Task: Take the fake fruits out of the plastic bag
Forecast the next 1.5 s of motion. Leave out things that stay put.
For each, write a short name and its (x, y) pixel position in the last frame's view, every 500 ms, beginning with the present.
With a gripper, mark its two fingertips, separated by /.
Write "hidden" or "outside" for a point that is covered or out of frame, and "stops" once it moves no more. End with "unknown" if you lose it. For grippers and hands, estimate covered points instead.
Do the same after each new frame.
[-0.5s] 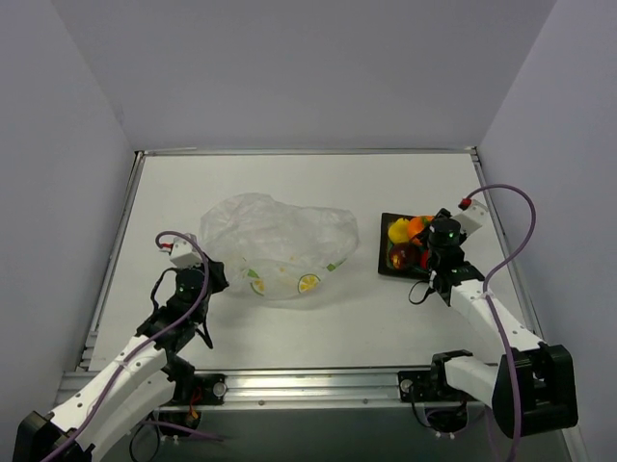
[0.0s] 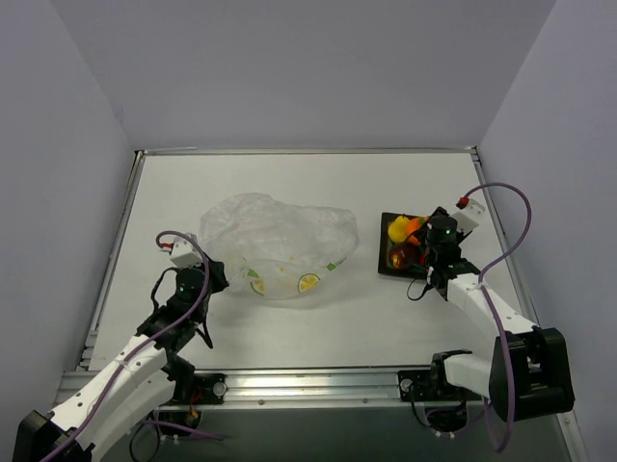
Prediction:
left gripper: (213, 262)/(220, 265) (212, 261)/(219, 264) (195, 249)/(215, 255) (153, 237)/(192, 236)
right gripper: (414, 234)/(437, 221) (413, 228)/(457, 240) (422, 222)/(449, 239) (435, 221)/(454, 239)

